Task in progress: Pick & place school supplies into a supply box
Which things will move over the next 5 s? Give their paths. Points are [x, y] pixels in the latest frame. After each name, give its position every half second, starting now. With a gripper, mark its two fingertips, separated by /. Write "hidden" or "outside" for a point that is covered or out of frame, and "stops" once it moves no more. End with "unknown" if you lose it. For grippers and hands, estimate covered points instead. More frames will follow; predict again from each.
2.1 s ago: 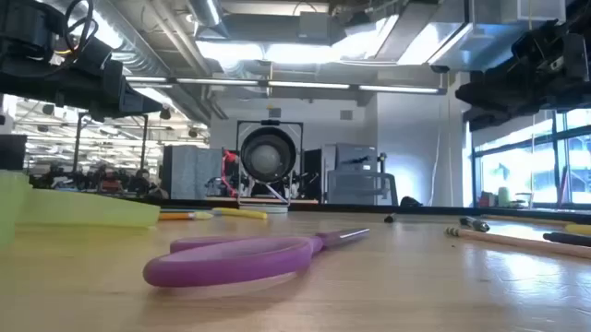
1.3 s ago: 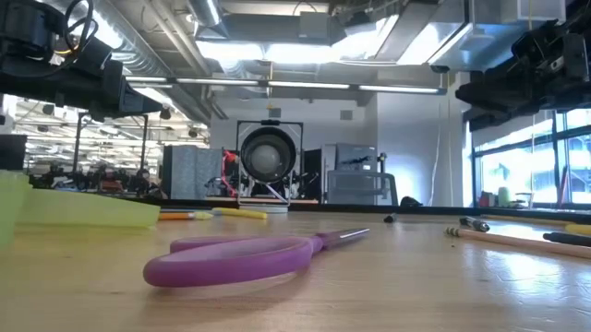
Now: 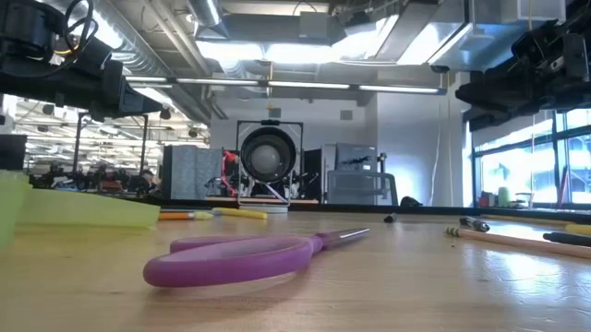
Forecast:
robot's left gripper: [161, 108]/[161, 108] [161, 108]/[161, 108] [161, 108]/[161, 108] [161, 108]/[161, 108] [161, 108]/[161, 108] [160, 107]/[161, 107] [162, 103]/[165, 96] [182, 118]/[186, 115] [182, 168]/[187, 168] [166, 196]/[171, 197] [155, 197]/[158, 198]

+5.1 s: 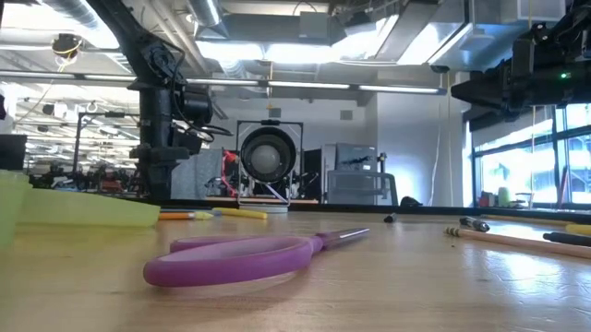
black pen: [175, 209] [175, 209] [175, 209] [175, 209] [177, 187] [176, 146] [159, 109] [98, 112] [22, 116] hidden hidden
robot's left gripper: [155, 197]/[158, 198] [155, 197]/[158, 198] [151, 207]/[154, 209] [149, 214]/[150, 214] [147, 194]/[147, 194] [150, 144]/[150, 143] [129, 119]/[127, 118] [34, 125]/[31, 123] outside outside outside

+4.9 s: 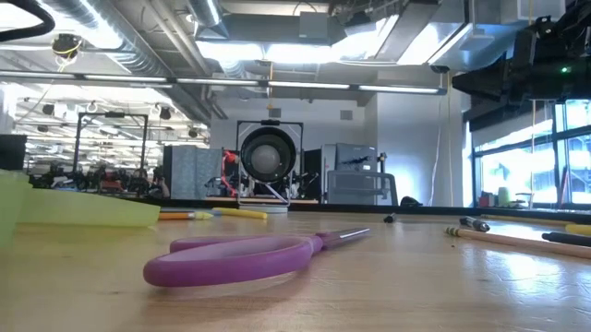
robot's left gripper: outside outside outside outside outside [117, 105]/[113, 86] [155, 158]/[161, 158] [142, 167]/[148, 169] [137, 185]/[143, 187] [137, 203]/[141, 205] [128, 216]/[129, 219]

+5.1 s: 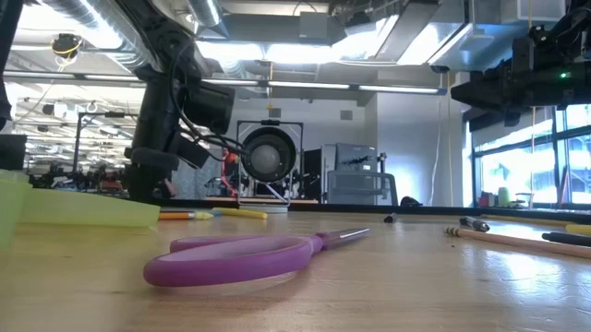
blue pen: [175, 212] [166, 208] [153, 180] [105, 110] [46, 58] hidden hidden hidden hidden hidden hidden
robot's left gripper: [130, 215]/[131, 217] [132, 214]/[132, 214] [119, 181]/[119, 181] [64, 114]/[63, 112] outside outside outside outside [160, 56]/[160, 34] [157, 131]/[164, 127] [158, 135]/[169, 130]

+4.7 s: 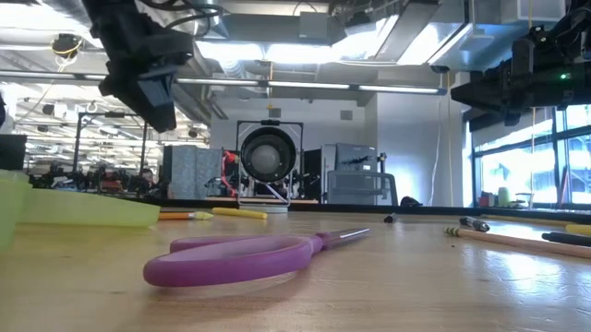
black pen: [140, 216] [140, 216] [140, 216] [140, 216] [140, 216] [154, 205] [148, 145] [35, 67] hidden hidden hidden
robot's left gripper: [163, 132]/[171, 129] [156, 137]/[167, 131] [113, 178]/[122, 179] [99, 204]/[104, 209] [93, 214]/[96, 219] [108, 210]/[108, 211] [105, 140]/[105, 140] outside outside outside outside

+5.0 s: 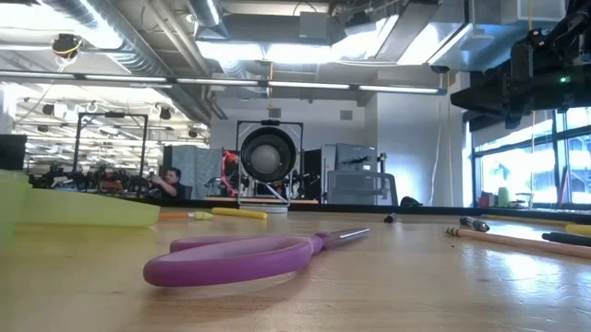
orange pencil with yellow eraser cap: [161, 216] [161, 216] [161, 216] [161, 216] [161, 216] [161, 216] [161, 216] [161, 216] [159, 210] [156, 205] [154, 165]
robot's left gripper: outside outside outside [173, 128]/[181, 127] [200, 140]/[211, 140] [193, 198]/[203, 201] [190, 219]/[197, 222] [192, 221]/[193, 222] [194, 206]/[194, 206] [193, 203]/[193, 203] [195, 171]/[195, 171]

